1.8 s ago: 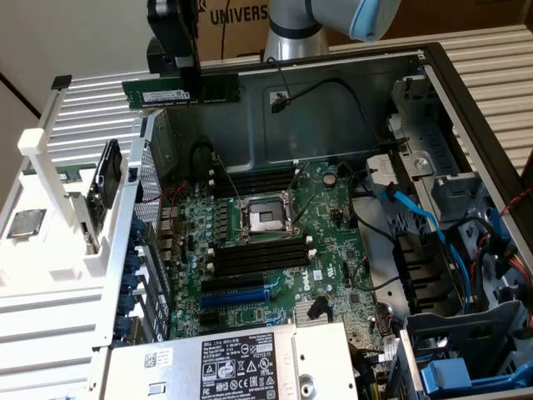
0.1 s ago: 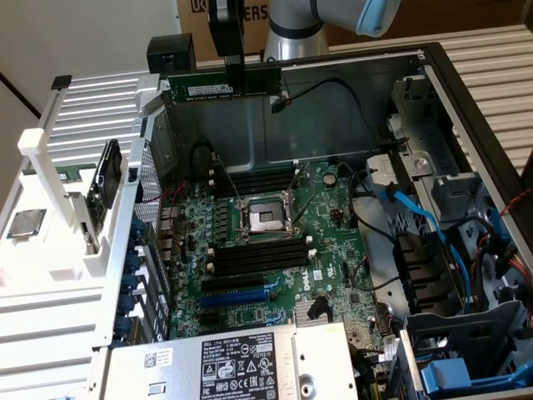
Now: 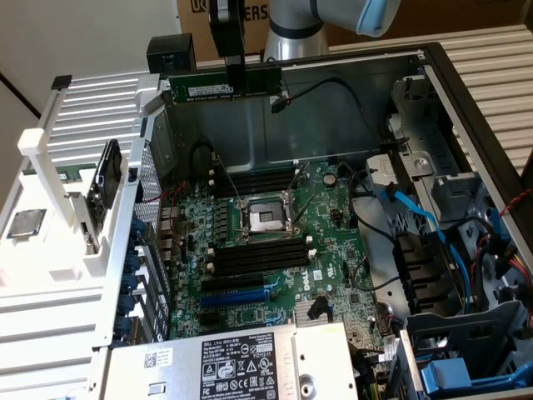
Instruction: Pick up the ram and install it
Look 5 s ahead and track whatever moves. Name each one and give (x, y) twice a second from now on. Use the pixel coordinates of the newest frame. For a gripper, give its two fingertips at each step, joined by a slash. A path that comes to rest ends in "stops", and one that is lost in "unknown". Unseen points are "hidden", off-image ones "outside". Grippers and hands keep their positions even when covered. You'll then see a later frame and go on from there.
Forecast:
green RAM stick: (226, 85) (231, 96) (234, 102) (235, 107) (237, 113) (239, 119) (241, 130) (245, 144) (251, 157) (255, 175) (260, 191)
black robot gripper: (238, 88)/(238, 82) (244, 99)/(244, 94) (246, 105)/(246, 100) (247, 110)/(247, 105) (249, 116)/(249, 111) (250, 121)/(250, 116) (253, 133)/(253, 128) (257, 146)/(257, 141) (261, 159)/(261, 154) (266, 177)/(266, 172) (270, 194)/(270, 189)

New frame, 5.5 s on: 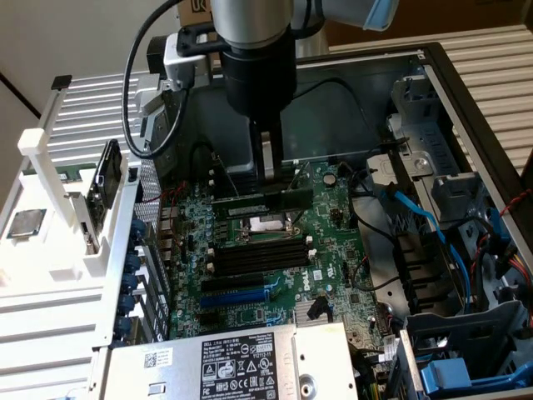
green RAM stick: (263, 204) (266, 209) (267, 216) (267, 223) (265, 229) (263, 231) (261, 232) stops
black robot gripper: (273, 207)/(273, 202) (276, 211)/(276, 206) (277, 218)/(277, 213) (278, 225)/(277, 220) (275, 231)/(274, 226) (273, 232)/(272, 227) (271, 233)/(271, 228) stops

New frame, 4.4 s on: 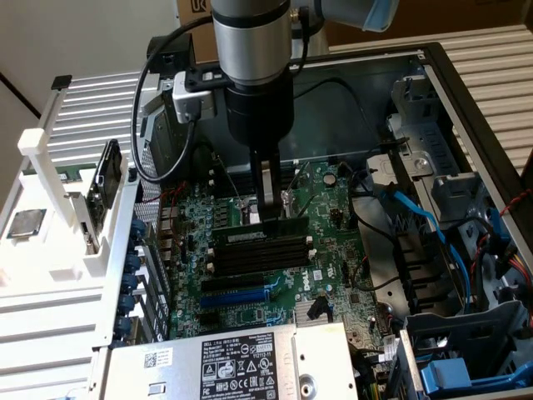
green RAM stick: (261, 232) (260, 234) (259, 236) (260, 237) (260, 238) (261, 240) stops

